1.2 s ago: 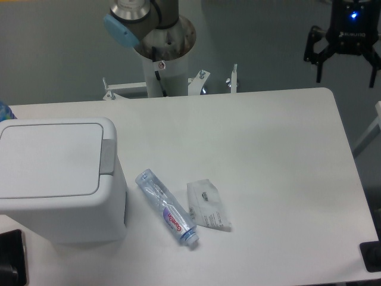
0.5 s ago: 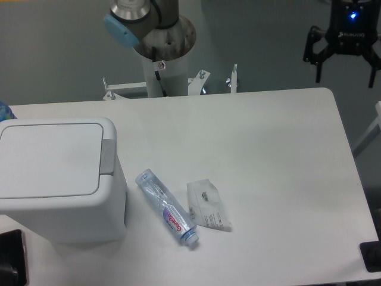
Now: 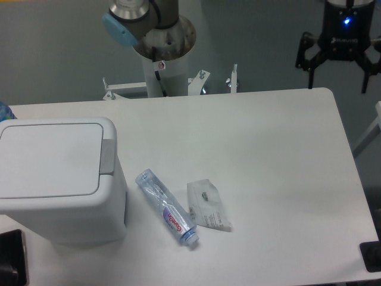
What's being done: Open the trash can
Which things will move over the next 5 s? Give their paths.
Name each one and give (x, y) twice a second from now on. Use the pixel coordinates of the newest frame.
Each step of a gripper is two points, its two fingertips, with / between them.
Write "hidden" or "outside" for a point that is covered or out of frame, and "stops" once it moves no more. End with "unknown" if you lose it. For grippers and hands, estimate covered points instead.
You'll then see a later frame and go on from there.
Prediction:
gripper: (361, 90)/(311, 86) (341, 108)/(291, 110) (296, 128)/(249, 130) (243, 148)/(201, 146) (210, 163)/(169, 162) (182, 160)/(138, 157) (169, 160)/(125, 156) (165, 157)/(122, 153) (157, 159)/(114, 154) (154, 160)/(111, 155) (154, 161)/(111, 155)

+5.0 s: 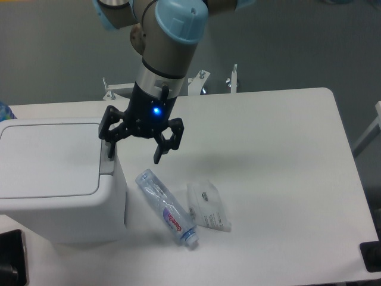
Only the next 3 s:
white trash can lid: (49, 160) (40, 152) (18, 147) (6, 150) stops
gripper: (154, 161)/(111, 155) (154, 163)/(112, 157) (154, 163)/(112, 158) (170, 166)/(125, 163) (211, 162)/(164, 165) (277, 143)/(231, 152) (321, 120)/(273, 126)

